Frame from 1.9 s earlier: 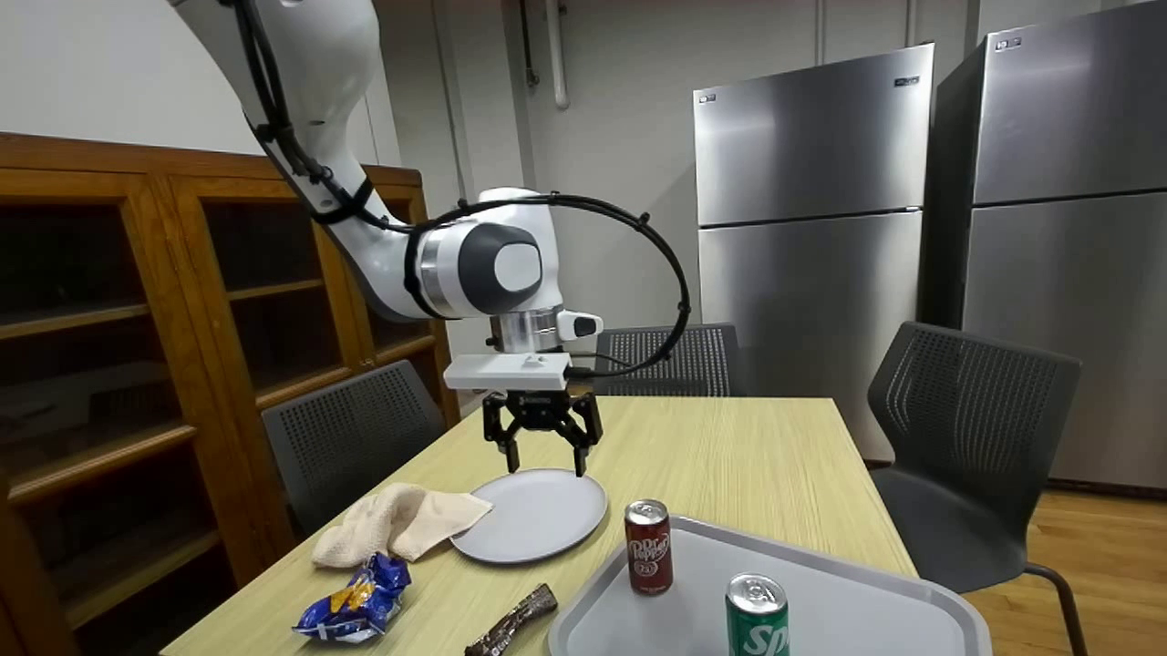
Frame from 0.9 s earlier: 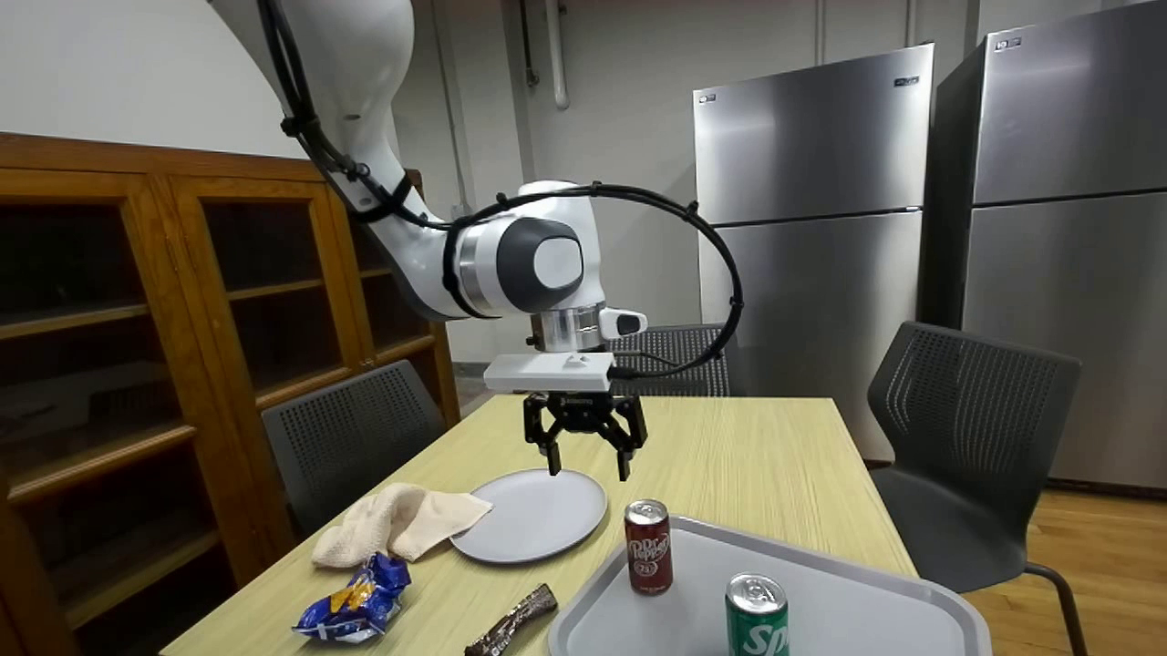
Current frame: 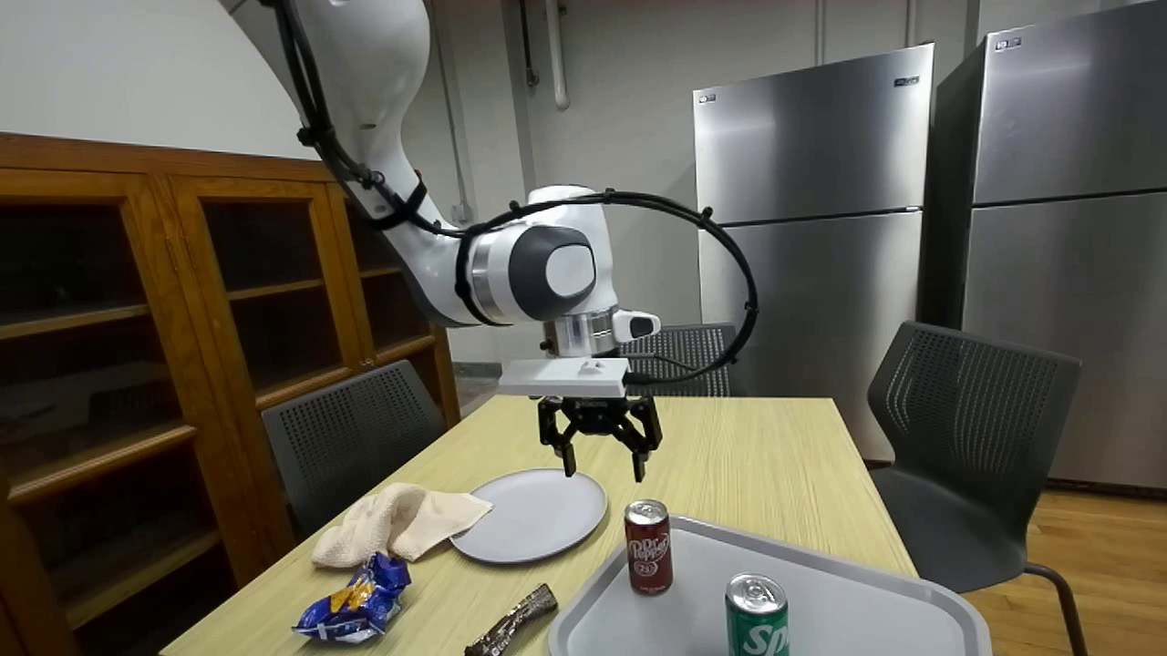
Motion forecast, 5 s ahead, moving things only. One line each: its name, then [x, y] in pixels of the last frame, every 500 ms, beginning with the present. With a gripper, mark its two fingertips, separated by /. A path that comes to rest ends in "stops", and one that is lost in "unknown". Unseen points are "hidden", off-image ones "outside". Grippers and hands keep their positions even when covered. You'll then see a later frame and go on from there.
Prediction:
red Dr Pepper can: [649, 547] [649, 547] [649, 547] [649, 547] [649, 547] [649, 547] [651, 547] [644, 539] [616, 501] [571, 495] [528, 491]
gripper: [639, 478]/[575, 476] [668, 484]/[602, 481] [680, 496]/[616, 492] [685, 510]/[621, 506] [685, 524]/[621, 519] [685, 533]/[620, 527] [674, 537]/[630, 534] [669, 529]/[626, 527] [638, 490]/[597, 491] [589, 475]/[550, 477] [548, 479]/[510, 483]

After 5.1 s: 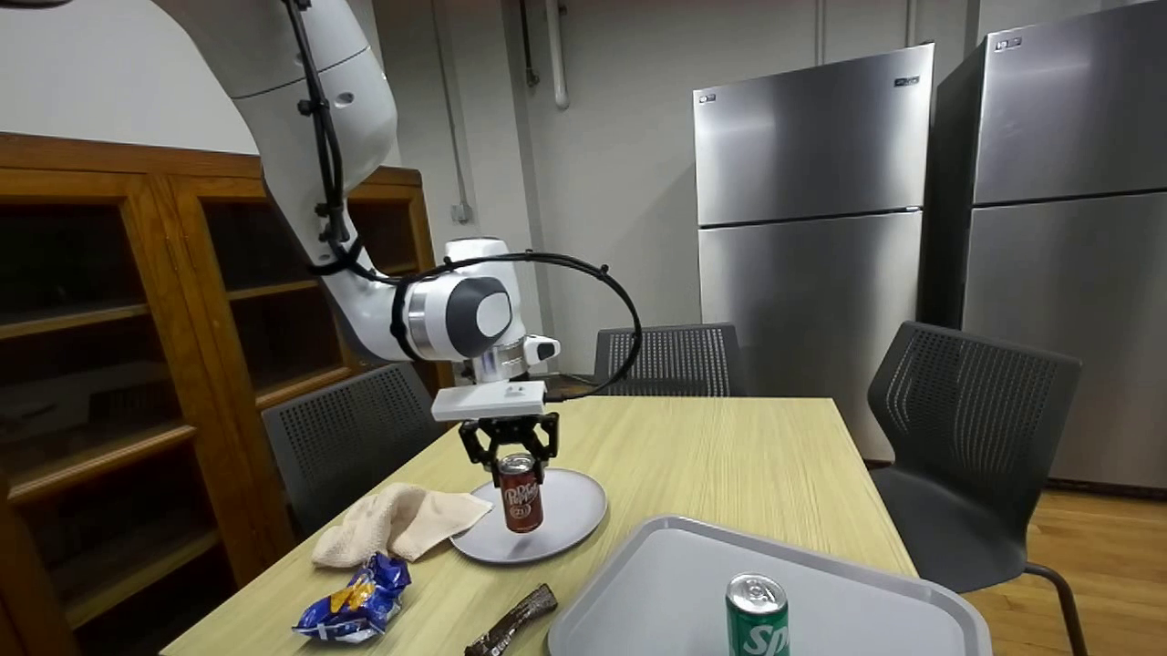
gripper: [541, 480]/[503, 484] [527, 485]/[489, 490] [521, 495]/[485, 501] [527, 489]/[479, 499] [531, 486]/[477, 497] [532, 453]/[479, 463] [536, 412]/[482, 421] [573, 402]/[518, 410] [630, 410]/[571, 415] [685, 428]/[621, 429] [699, 441]/[633, 439]

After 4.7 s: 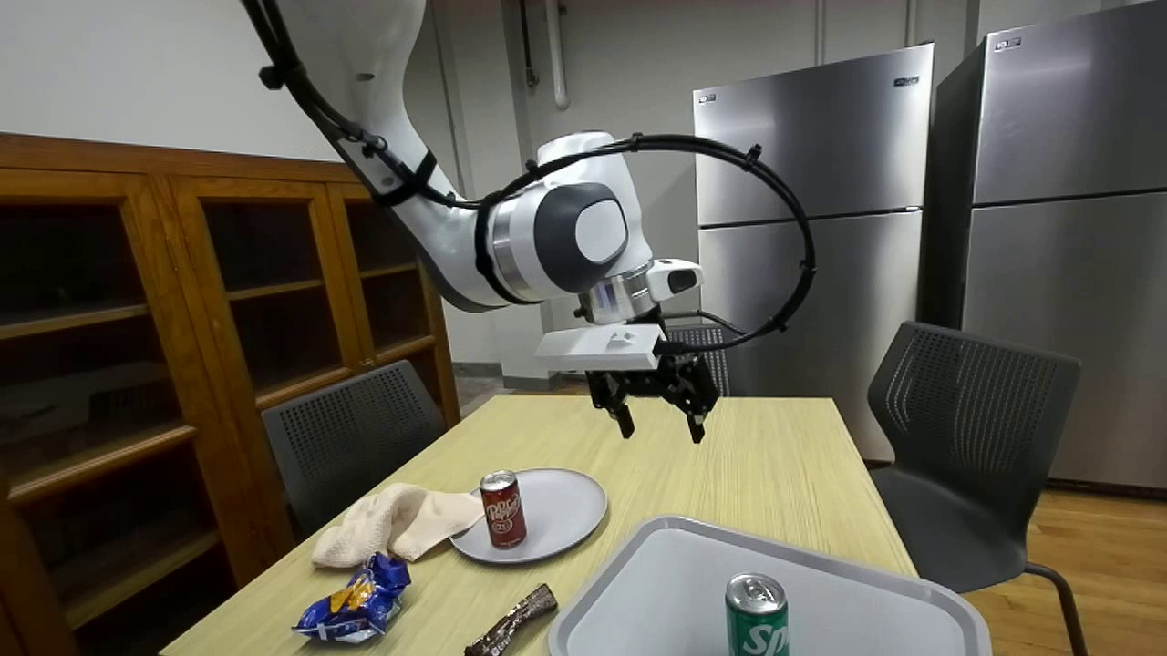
gripper: [698, 438]/[632, 436] [699, 441]/[633, 439] [711, 460]/[643, 454] [746, 496]/[673, 481] [772, 537]/[695, 511] [784, 567]/[706, 535] [790, 600]/[712, 563] [796, 617]/[718, 579] [802, 621]/[724, 583] [801, 632]/[724, 592] [790, 633]/[737, 604]

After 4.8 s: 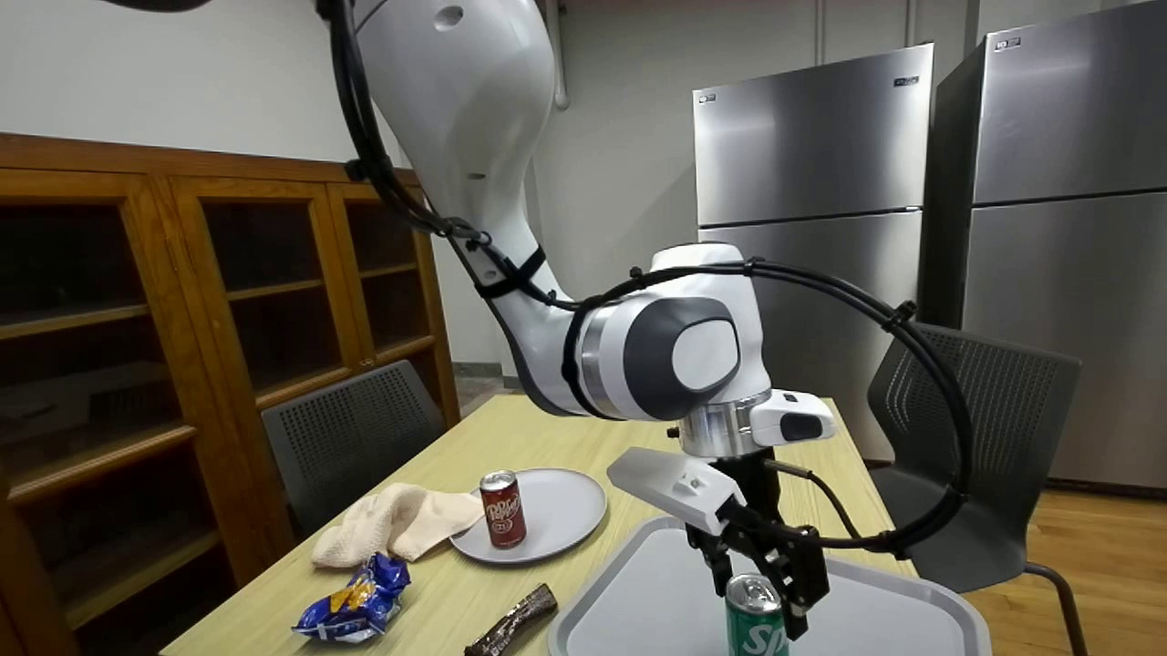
green Sprite can: [759, 632] [758, 617] [751, 592] [710, 522] [661, 499] [627, 485] [607, 479] [590, 476] [577, 475] [566, 474] [560, 476]
gripper: [799, 634]/[727, 596] [790, 631]/[739, 603] [779, 580]/[728, 559] [734, 506]/[687, 494] [680, 484]/[638, 477] [647, 470]/[607, 465] [627, 463]/[588, 461] [606, 461]/[570, 460] [594, 457]/[559, 459] [582, 456]/[547, 459] [574, 458]/[540, 463]

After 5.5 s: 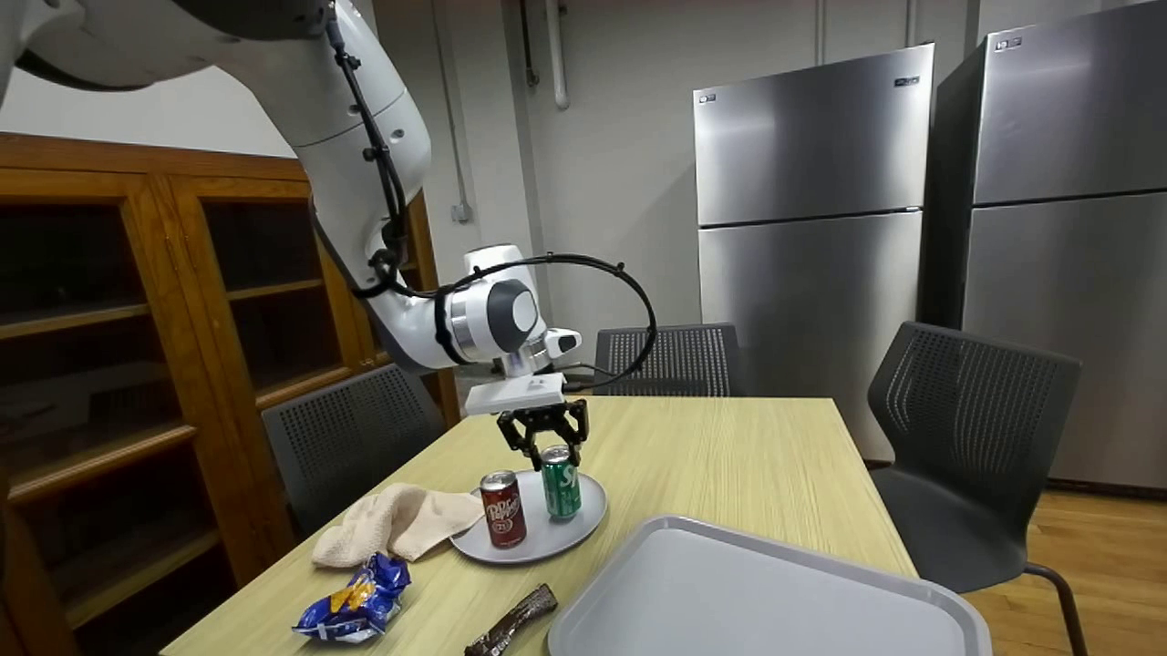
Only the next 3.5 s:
gripper: [577, 462]/[542, 468] [586, 452]/[535, 461] [593, 438]/[542, 446] [595, 426]/[542, 428] [586, 428]/[530, 429] [570, 435]/[510, 435] [549, 440]/[485, 439] [542, 441]/[477, 441]

